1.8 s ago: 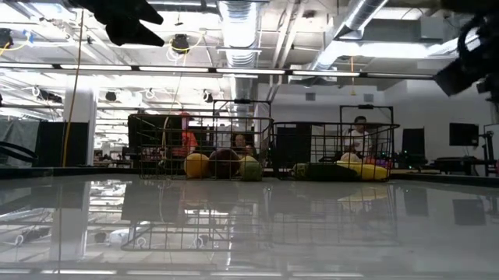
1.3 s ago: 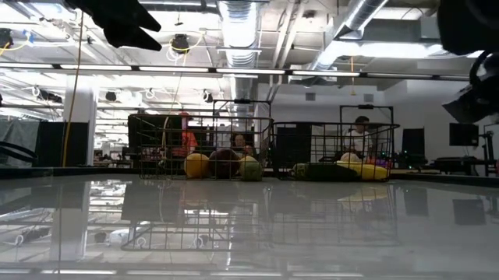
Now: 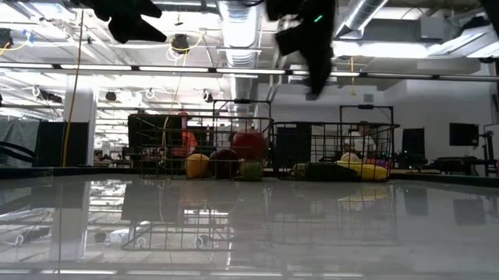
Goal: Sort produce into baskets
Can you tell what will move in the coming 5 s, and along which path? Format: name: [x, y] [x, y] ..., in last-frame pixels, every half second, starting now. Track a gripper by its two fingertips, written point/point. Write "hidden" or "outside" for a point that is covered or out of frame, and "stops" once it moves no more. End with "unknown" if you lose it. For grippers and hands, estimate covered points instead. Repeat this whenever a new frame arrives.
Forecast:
round red fruit: hidden hidden hidden hidden hidden [302, 74] [164, 154] hidden hidden hidden hidden
robot's left gripper: [165, 39]/[161, 18] [163, 41]/[160, 18] [163, 42]/[159, 19] [160, 47]/[156, 26] [158, 49]/[155, 29] [159, 49]/[155, 29] [157, 53]/[154, 35] outside outside outside outside
robot's right gripper: [309, 96]/[314, 102] [489, 108]/[479, 105] outside outside outside/[496, 144] [307, 56]/[311, 63] [243, 74]/[250, 76] [282, 100]/[290, 102] [285, 110]/[295, 117] [263, 85]/[272, 95] [262, 85]/[272, 94]

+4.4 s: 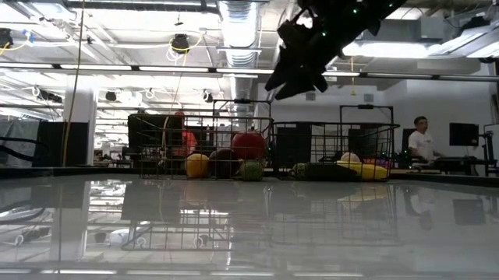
round red fruit: hidden hidden hidden hidden hidden [165, 78] [172, 125] [170, 159] [171, 161] [168, 161] [167, 162]
robot's left gripper: outside outside outside outside [57, 93]/[14, 101] [169, 82]/[167, 90] [184, 96]/[188, 105] [197, 89]/[206, 92] [204, 83]/[213, 82] [196, 79]/[204, 78] [179, 37]/[186, 23]
robot's right gripper: [265, 89]/[275, 98] [262, 84]/[271, 93] [262, 85]/[272, 94] [263, 86]/[272, 95] [289, 103]/[296, 113] [380, 108]/[373, 117] [479, 64]/[455, 74] outside outside outside [461, 96]/[432, 100]

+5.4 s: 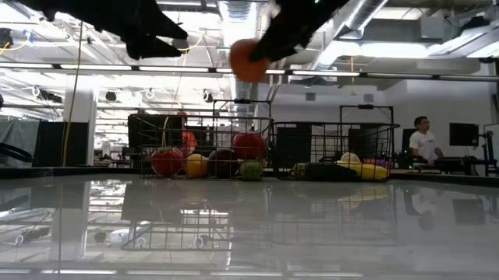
large orange: [249, 60] [199, 129] [165, 159] [169, 160] stops
robot's left gripper: [181, 53]/[187, 38] [167, 40]/[168, 20] [145, 47]/[140, 27] [138, 65]/[134, 49] [134, 67]/[127, 54] [133, 75]/[129, 66] stops
robot's right gripper: [252, 60]/[261, 64] [237, 95]/[247, 104] [286, 65]/[295, 80] [337, 70]/[350, 84] [361, 72]/[364, 92] [369, 83]/[373, 100] [372, 103]/[376, 117] [374, 115]/[380, 127] stops

